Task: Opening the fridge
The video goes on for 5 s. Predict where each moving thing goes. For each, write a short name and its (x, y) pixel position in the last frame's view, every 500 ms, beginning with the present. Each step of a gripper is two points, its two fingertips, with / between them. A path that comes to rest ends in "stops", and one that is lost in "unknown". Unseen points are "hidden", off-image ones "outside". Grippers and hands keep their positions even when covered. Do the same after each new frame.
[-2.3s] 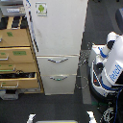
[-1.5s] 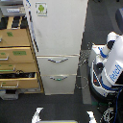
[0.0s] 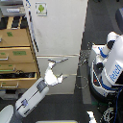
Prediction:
robot's right gripper: (54, 65)/(61, 73) (53, 59)/(60, 67) (53, 55)/(60, 62) (47, 44)/(55, 48) (41, 39)/(50, 43) (35, 37)/(44, 40) (29, 36)/(38, 38) (28, 34)/(37, 37) (29, 35)/(36, 36) (30, 36)/(35, 37) (32, 37)/(34, 37)

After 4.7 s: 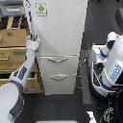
white fridge door: (57, 26) (57, 26) (57, 27) (55, 31) (57, 36) (62, 41) (68, 43) (73, 45) (94, 45) (99, 42) (103, 39)
robot's right gripper: (31, 37)/(35, 37) (32, 37)/(34, 37) (33, 39)/(35, 39) (36, 55)/(38, 56) (30, 63)/(31, 64) (15, 61)/(18, 67) (38, 66)/(43, 73) (60, 64)/(65, 73) (77, 61)/(83, 71) (86, 60)/(92, 72) (83, 74)/(89, 88)

